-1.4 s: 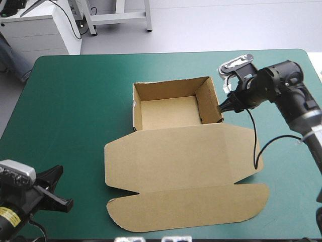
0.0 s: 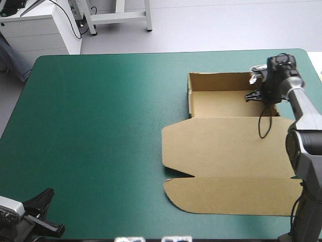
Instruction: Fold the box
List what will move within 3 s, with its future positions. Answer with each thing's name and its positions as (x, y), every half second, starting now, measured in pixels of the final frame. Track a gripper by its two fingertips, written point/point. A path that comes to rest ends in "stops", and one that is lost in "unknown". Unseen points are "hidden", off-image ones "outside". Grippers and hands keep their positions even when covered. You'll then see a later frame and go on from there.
brown cardboard box: (232, 146) (250, 143) (268, 141) (282, 139) stops
right gripper: (267, 102)/(271, 102) outside outside outside outside outside (248, 225)/(265, 180)

